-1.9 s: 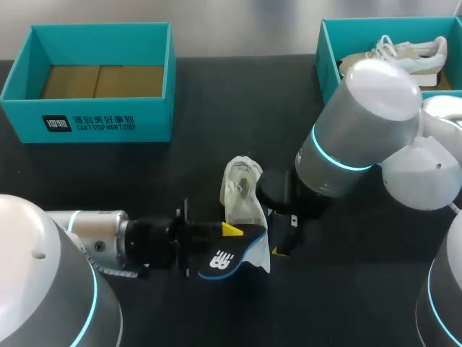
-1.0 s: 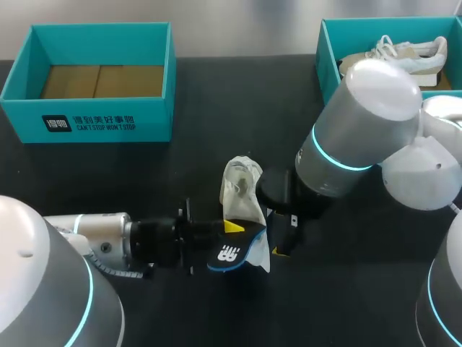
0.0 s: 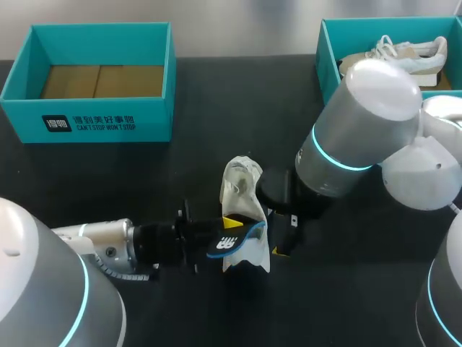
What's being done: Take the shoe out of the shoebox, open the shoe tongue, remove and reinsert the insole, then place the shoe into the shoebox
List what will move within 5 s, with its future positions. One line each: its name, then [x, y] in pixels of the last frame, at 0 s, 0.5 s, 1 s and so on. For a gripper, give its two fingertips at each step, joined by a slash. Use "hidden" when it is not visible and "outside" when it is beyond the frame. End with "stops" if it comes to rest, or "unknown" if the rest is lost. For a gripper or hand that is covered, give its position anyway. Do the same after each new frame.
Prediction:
black and blue insole: [237, 234] [239, 230] [242, 229] [242, 229] [245, 226] [245, 225] [245, 223] [245, 226] [244, 227] [245, 223] [246, 221]
robot's left gripper: [242, 231]/[243, 234] [242, 227]/[242, 230] [245, 226]/[245, 229] [243, 226]/[243, 228] [247, 224]/[247, 227] [247, 222]/[247, 232] [250, 218]/[250, 232] [254, 229]/[253, 232] [248, 229]/[248, 232] [250, 226]/[250, 229] [251, 219]/[251, 233]

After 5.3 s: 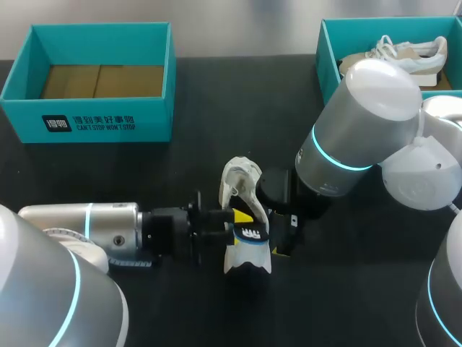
robot's left gripper: [251, 224]/[251, 236] [250, 231]/[249, 234] [251, 226]/[251, 228] [248, 218]/[249, 232] [252, 224]/[253, 235] [251, 230]/[251, 233] [252, 226]/[252, 229] [252, 217]/[253, 235] [256, 227]/[256, 230] [255, 228]/[255, 230] [252, 211]/[252, 236]

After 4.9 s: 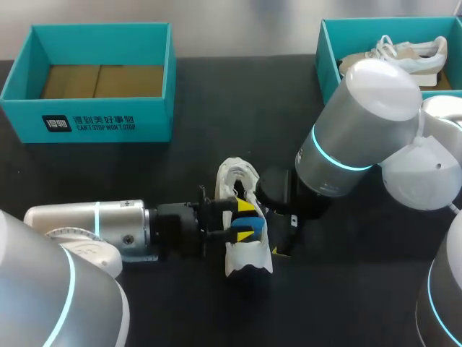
robot's left gripper: [254, 215]/[253, 232] [250, 209]/[249, 234] [250, 214]/[248, 235] [242, 219]/[238, 239] [219, 213]/[211, 233] [199, 206]/[187, 224] [190, 193]/[175, 208] [173, 194]/[172, 195] [197, 190]/[197, 190] [217, 200]/[217, 201] [242, 217]/[242, 217]
robot's right gripper: [277, 256]/[279, 220] [277, 256]/[279, 220] [277, 256]/[279, 220] [295, 245]/[298, 210] [329, 237]/[329, 201] [338, 238]/[337, 202] [352, 233]/[351, 197] [362, 233]/[360, 197] stops

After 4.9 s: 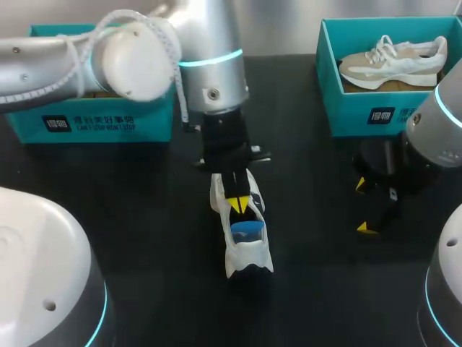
robot's left gripper: [240, 213]/[239, 213] [247, 231]/[246, 231] [249, 241]/[248, 241] [251, 247]/[250, 247] [250, 246]/[249, 246] [247, 258]/[246, 258] [250, 248]/[249, 249] [251, 255]/[251, 256] [249, 247]/[248, 247] [254, 243]/[254, 243] [251, 259]/[250, 259]

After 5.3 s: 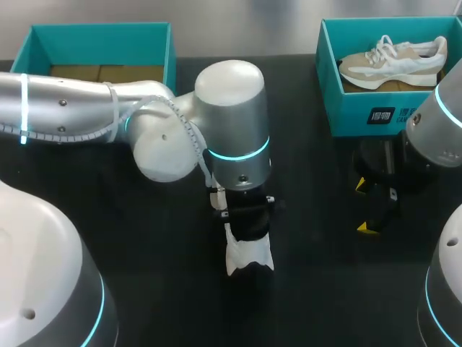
robot's left gripper: [253, 248]/[252, 248] [246, 253]/[246, 253] [251, 258]/[250, 258] [259, 256]/[258, 256] [257, 261]/[257, 261] [256, 257]/[255, 257] [260, 246]/[260, 246] [250, 238]/[249, 238] [250, 235]/[249, 235] [254, 229]/[234, 234] [262, 224]/[223, 233]

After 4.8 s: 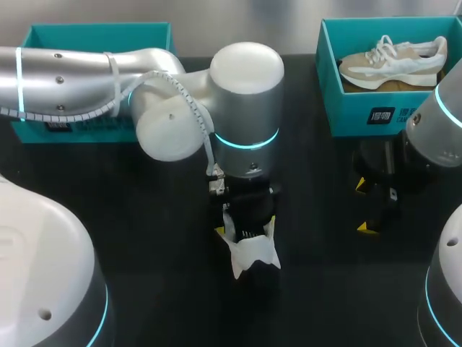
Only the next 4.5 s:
robot's left gripper: [261, 226]/[224, 234] [263, 222]/[223, 230] [261, 219]/[222, 228] [260, 202]/[222, 211] [253, 179]/[222, 188] [238, 187]/[233, 188] [242, 199]/[233, 201] [249, 210]/[242, 212] [244, 213]/[236, 215] [251, 201]/[238, 205]

